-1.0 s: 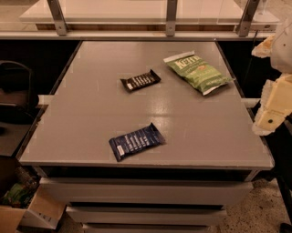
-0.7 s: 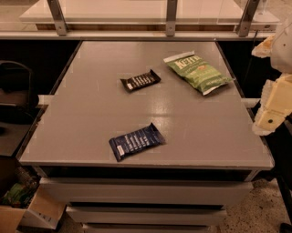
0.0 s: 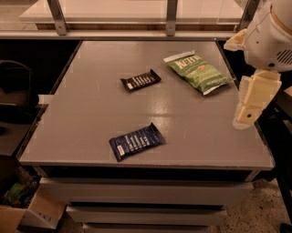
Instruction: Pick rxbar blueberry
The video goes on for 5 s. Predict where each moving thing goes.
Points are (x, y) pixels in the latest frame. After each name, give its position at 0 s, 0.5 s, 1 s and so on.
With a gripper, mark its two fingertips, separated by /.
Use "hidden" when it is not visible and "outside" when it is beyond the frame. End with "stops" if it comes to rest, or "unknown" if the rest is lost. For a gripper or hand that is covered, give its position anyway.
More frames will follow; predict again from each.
blue RXBAR blueberry bar: (137, 142) (137, 142) (137, 142) (137, 142) (137, 142) (137, 142) (137, 142) (137, 142) (137, 142) (135, 137) (134, 131)
robot gripper: (239, 126)/(225, 46) (209, 133)/(189, 59) (185, 146)/(163, 76) (168, 153)/(147, 85) (153, 155)/(132, 89) (145, 157)/(125, 92) (144, 159)/(123, 97) (144, 160)/(122, 103) (143, 159)/(122, 110) (139, 151)/(123, 113) (135, 143)/(124, 117)

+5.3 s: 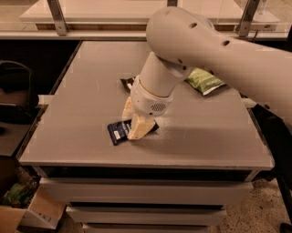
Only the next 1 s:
blue RXBAR blueberry bar: (132, 128) (137, 123) (142, 106)
robot gripper: (132, 137)/(125, 119) (136, 131)/(128, 113) (141, 114)/(133, 96)

